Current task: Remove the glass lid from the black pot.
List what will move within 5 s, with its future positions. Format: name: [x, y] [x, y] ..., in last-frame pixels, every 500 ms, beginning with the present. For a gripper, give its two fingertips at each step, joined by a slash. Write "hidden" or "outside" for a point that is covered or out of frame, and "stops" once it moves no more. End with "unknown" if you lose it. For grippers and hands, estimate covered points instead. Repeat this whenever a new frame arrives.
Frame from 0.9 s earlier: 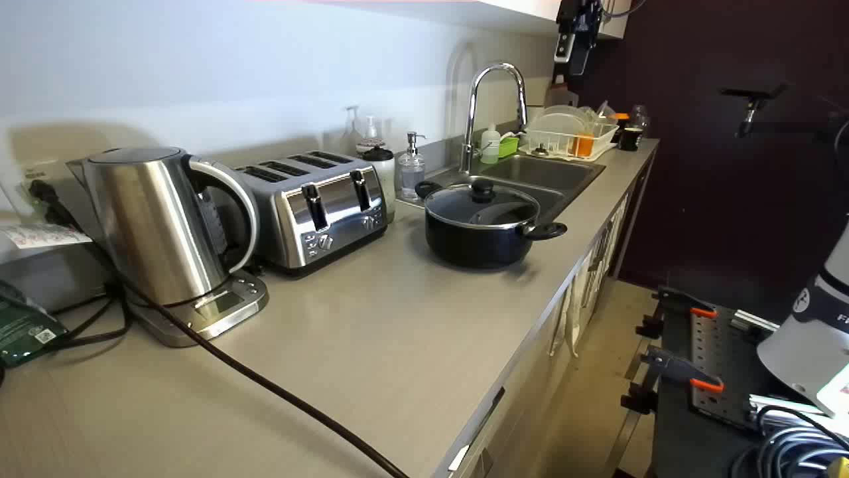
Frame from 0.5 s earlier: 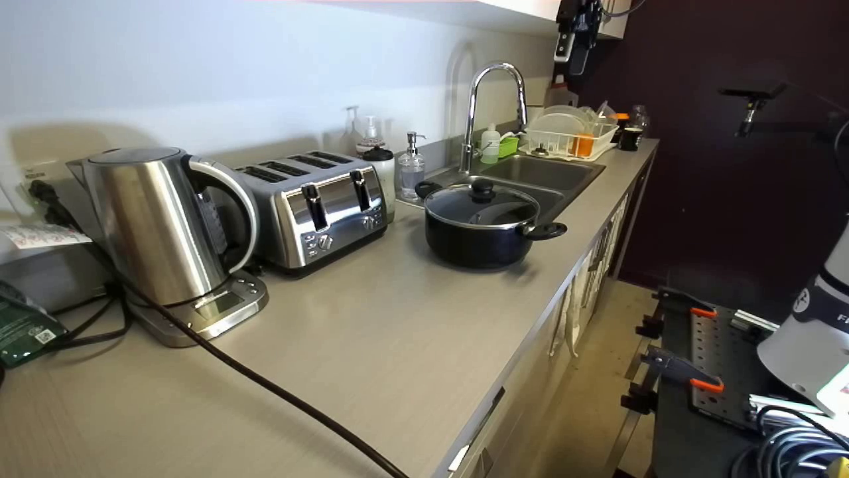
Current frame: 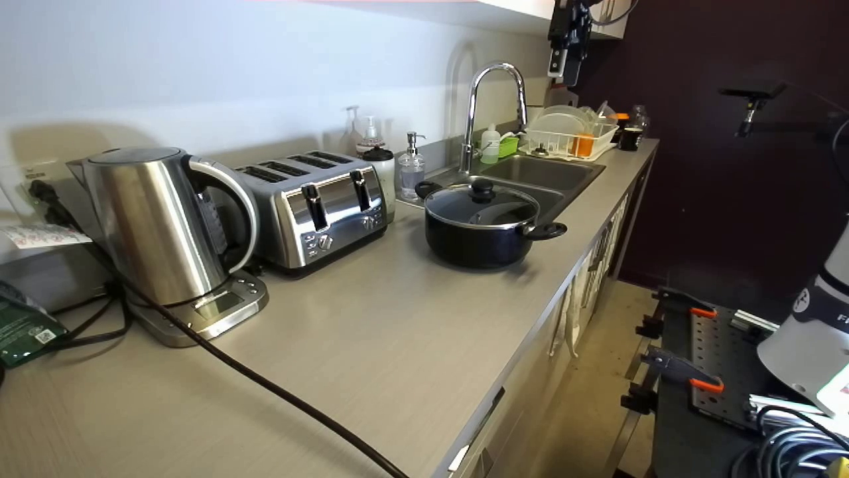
glass lid with black knob: [482, 204] [482, 204] [482, 204] [482, 204] [482, 204] [482, 204] [481, 204] [478, 203] [471, 189] [459, 198] [443, 234]
gripper: [568, 86]/[553, 80] [546, 118]/[532, 125] [527, 145]/[512, 158] [519, 157]/[505, 171] [509, 167]/[493, 180] [497, 177]/[480, 191] [485, 186]/[475, 195] [481, 184]/[472, 191] [474, 164]/[466, 172] [460, 170]/[454, 179] [438, 197]/[439, 213]

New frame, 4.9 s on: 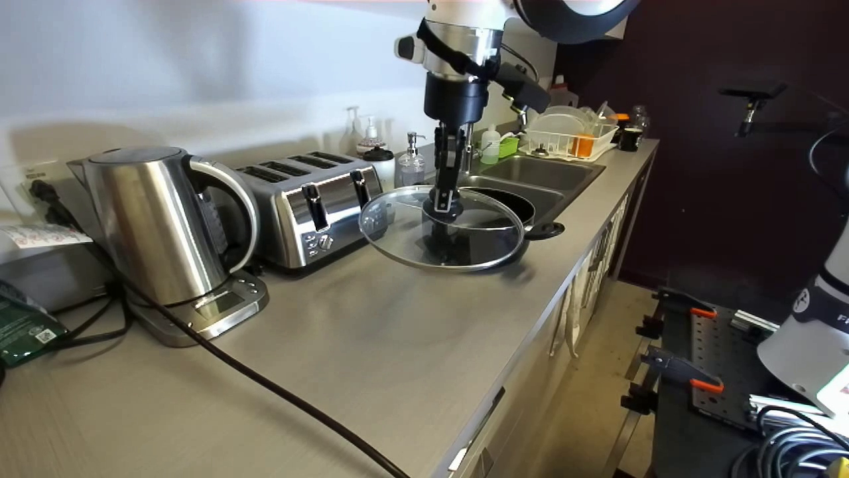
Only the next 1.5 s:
glass lid with black knob: [442, 227] [449, 276] [454, 307] [447, 312]
gripper: [439, 192]/[439, 207] [440, 243]/[445, 262] [446, 278]/[450, 296] [443, 280]/[446, 298]

